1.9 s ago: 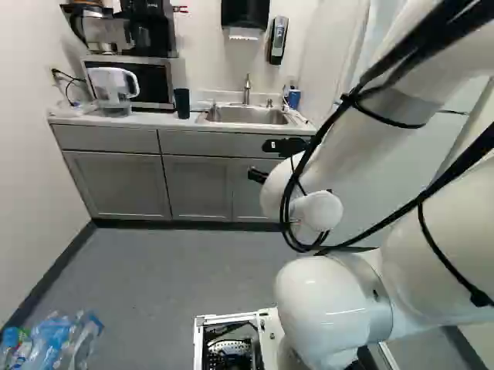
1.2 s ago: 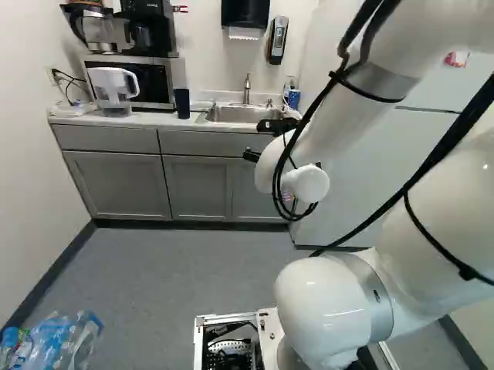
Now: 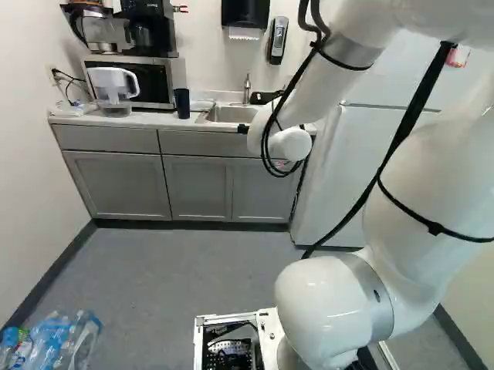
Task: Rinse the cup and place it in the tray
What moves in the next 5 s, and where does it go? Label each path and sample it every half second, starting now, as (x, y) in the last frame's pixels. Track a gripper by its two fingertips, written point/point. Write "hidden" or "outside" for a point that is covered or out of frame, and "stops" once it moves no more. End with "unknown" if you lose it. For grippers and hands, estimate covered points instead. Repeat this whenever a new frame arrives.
black two-finger gripper: (240, 128)/(276, 131) (240, 123)/(275, 125) (239, 117)/(274, 119) (239, 109)/(274, 111) (239, 102)/(273, 104) (239, 93)/(273, 95) (240, 84)/(274, 86) (240, 80)/(274, 83) stops

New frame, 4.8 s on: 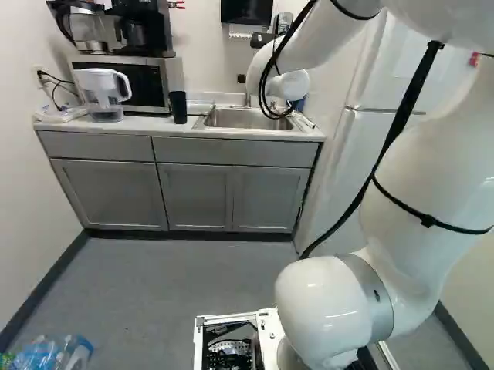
dark blue cup: (178, 107) (187, 109) (195, 110) (203, 112) (208, 115) (208, 118) (206, 121) (203, 124) stops
black two-finger gripper: (240, 79)/(274, 82) (240, 79)/(274, 82) (240, 79)/(274, 82) (240, 79)/(274, 82) (240, 79)/(274, 82) (240, 79)/(274, 82) (240, 79)/(274, 82) (240, 79)/(274, 82) (242, 79)/(275, 82) (247, 79)/(280, 82) (252, 79)/(284, 82)

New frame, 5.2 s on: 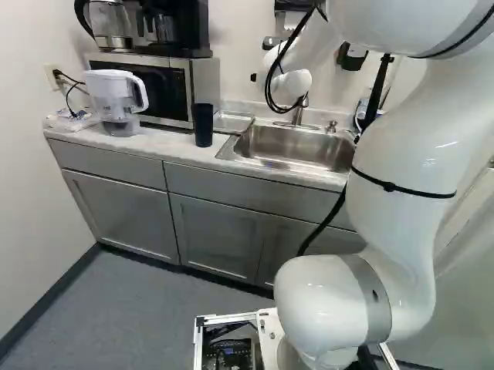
black two-finger gripper: (253, 79)/(285, 82) (255, 81)/(286, 84) (259, 84)/(290, 86) (264, 85)/(294, 87) (268, 85)/(299, 88) (272, 86)/(303, 88) (273, 85)/(303, 87) (275, 82)/(305, 84) (275, 77)/(305, 79) (274, 76)/(304, 79) (271, 76)/(302, 79)

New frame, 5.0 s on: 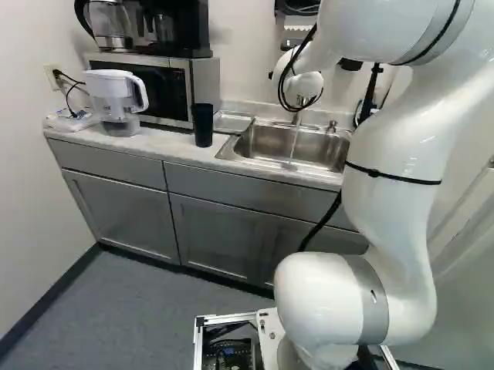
black two-finger gripper: (271, 76)/(302, 79) (264, 76)/(296, 79) (256, 80)/(290, 83) (249, 91)/(284, 93) (248, 104)/(284, 106) (255, 113)/(291, 115) (264, 120)/(300, 121) (274, 121)/(311, 122) (276, 121)/(313, 122) (276, 121)/(313, 122) (270, 121)/(306, 122)

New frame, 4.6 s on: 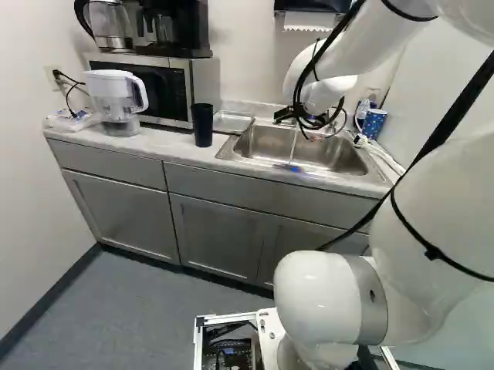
black two-finger gripper: (276, 121)/(313, 122) (268, 121)/(305, 122) (260, 122)/(297, 122) (248, 123)/(286, 122) (236, 124)/(274, 123) (223, 125)/(260, 123) (209, 126)/(247, 122) (196, 125)/(234, 121) (185, 125)/(223, 120) (182, 123)/(220, 119) (181, 123)/(218, 119)

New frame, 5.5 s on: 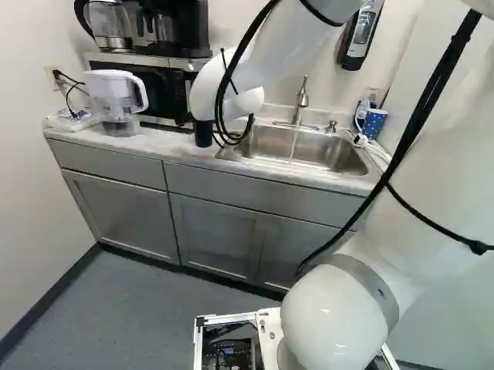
dark blue cup: (203, 125) (203, 125) (203, 125) (203, 125) (200, 125) (201, 122) (208, 115) (218, 107) (229, 102) (240, 103) (252, 106)
black two-finger gripper: (179, 123)/(216, 119) (179, 123)/(215, 120) (180, 123)/(215, 121) (182, 123)/(215, 123) (187, 123)/(211, 124) (191, 121)/(211, 122) (198, 113)/(218, 114) (208, 105)/(228, 107) (219, 100)/(239, 102) (230, 102)/(250, 103) (242, 104)/(262, 106)

